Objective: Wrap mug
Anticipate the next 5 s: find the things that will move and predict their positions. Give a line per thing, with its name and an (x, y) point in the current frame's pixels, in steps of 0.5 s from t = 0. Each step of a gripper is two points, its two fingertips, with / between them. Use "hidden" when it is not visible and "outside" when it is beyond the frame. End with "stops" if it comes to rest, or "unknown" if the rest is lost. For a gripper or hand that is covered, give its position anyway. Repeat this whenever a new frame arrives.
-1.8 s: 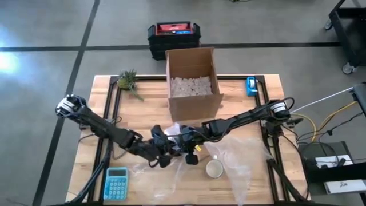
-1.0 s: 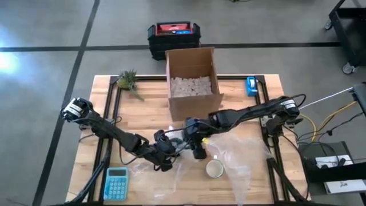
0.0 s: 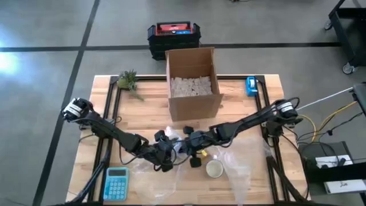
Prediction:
left gripper: (174, 154)/(172, 148) (169, 157)/(168, 145) (177, 155)/(175, 151) (176, 154)/(174, 151) (176, 154)/(174, 151) (176, 155)/(174, 150) (176, 155)/(174, 149) (164, 153)/(162, 140) (170, 151)/(169, 138) (172, 154)/(170, 145) (172, 153)/(171, 146)
right gripper: (178, 151)/(178, 147) (177, 151)/(176, 147) (178, 151)/(177, 145) (185, 142)/(184, 133) (182, 155)/(181, 146) (179, 153)/(178, 147) (176, 152)/(176, 148) stops

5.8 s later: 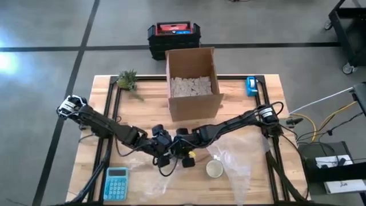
clear bubble wrap sheet: (157, 167) (158, 168) (159, 169) (160, 170) (161, 170) (162, 170) (163, 170) (165, 170) (165, 170) (166, 170) (168, 165)
left gripper: (173, 152)/(172, 147) (173, 152)/(172, 148) (174, 152)/(172, 148) (174, 153)/(173, 149) (174, 153)/(172, 149) (167, 157)/(166, 151) (152, 166)/(152, 157) (144, 175)/(146, 165) (146, 178)/(148, 170) (147, 176)/(148, 172) (156, 164)/(156, 161)
right gripper: (173, 152)/(172, 148) (173, 151)/(173, 148) (174, 151)/(173, 147) (174, 151)/(173, 147) (173, 151)/(173, 147) (180, 150)/(179, 145) (198, 148)/(197, 140) (204, 148)/(204, 139) (204, 148)/(204, 138) (200, 149)/(200, 140) (195, 151)/(195, 142)

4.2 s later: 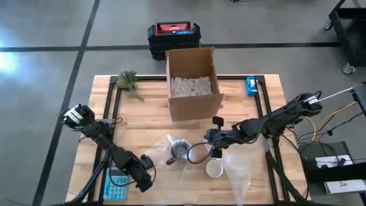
clear bubble wrap sheet: (165, 170) (166, 169) (169, 163) (171, 157) (174, 151) (173, 151) (173, 152) (175, 151) (176, 151) stops
left gripper: (147, 177)/(149, 171) (147, 175)/(148, 172) (162, 157)/(161, 154) (172, 154)/(171, 151) (181, 151)/(180, 148) (181, 152)/(180, 148) (178, 154)/(176, 148) (168, 155)/(165, 143) (173, 156)/(170, 146) (177, 156)/(175, 148) (176, 157)/(174, 150)
right gripper: (204, 147)/(204, 138) (198, 150)/(198, 141) (193, 152)/(193, 142) (192, 152)/(191, 142) (190, 152)/(189, 142) (179, 149)/(179, 142) (178, 149)/(178, 146) (179, 149)/(178, 146) (182, 149)/(181, 144) stops

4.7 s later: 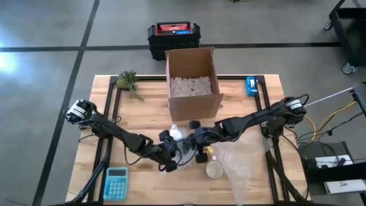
left gripper: (179, 157)/(177, 149) (174, 158)/(172, 150) (169, 159)/(167, 152) (164, 160)/(162, 153) (169, 157)/(168, 151) (175, 154)/(173, 149) (180, 151)/(179, 147) (179, 151)/(177, 145) (172, 151)/(170, 142) (169, 157)/(167, 148) (176, 154)/(174, 148)
right gripper: (186, 149)/(184, 142) (184, 150)/(182, 144) (182, 151)/(181, 146) stops

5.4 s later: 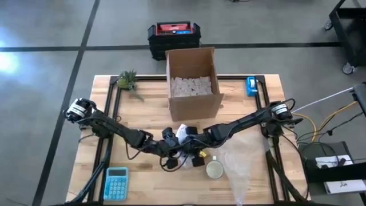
right gripper: (182, 152)/(181, 148) (182, 154)/(180, 147) (180, 154)/(178, 151) (186, 152)/(184, 145) (182, 142)/(181, 135) (184, 151)/(183, 148) (184, 152)/(183, 148) (188, 150)/(186, 144) stops

